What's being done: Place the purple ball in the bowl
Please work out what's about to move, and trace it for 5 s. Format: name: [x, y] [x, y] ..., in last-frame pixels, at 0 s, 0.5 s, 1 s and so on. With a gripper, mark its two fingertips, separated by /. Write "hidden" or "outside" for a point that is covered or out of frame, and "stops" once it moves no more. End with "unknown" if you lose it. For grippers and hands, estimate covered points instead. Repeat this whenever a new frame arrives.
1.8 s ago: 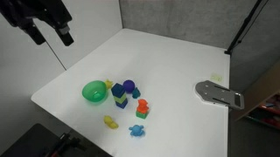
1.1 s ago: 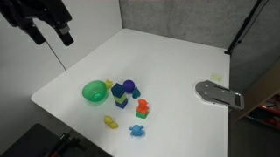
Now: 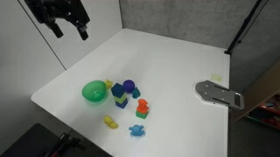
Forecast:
gripper: [85, 40]/[62, 38] [102, 47]/[83, 44] [114, 58]/[98, 54] [124, 66]/[110, 61] [129, 72]/[116, 67] [131, 78]/[119, 73] [133, 83]/[122, 78] [134, 86]/[124, 82] [133, 89]/[122, 84] [132, 89]/[123, 85] [132, 82]/[125, 79]

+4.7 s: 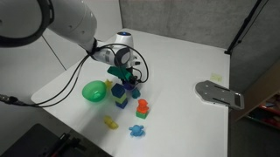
purple ball: [129, 84] [129, 77] [129, 70] [118, 69] [106, 74] [97, 81] [91, 88] [94, 91] [98, 91] stops
gripper: [131, 87]/[124, 84] [133, 77]/[126, 74] [132, 72]/[125, 69] [120, 72]/[112, 69] [103, 74]/[94, 72] [92, 83]/[82, 82] [94, 90]/[84, 90] [98, 90]/[84, 90] [103, 87]/[89, 86] [109, 80]/[95, 77] [118, 71]/[105, 66]

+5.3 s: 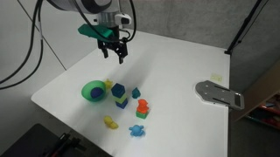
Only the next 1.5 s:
gripper: [121, 63]/[107, 58] [118, 48]/[103, 43] [113, 39]/[96, 34] [108, 37]/[90, 31]

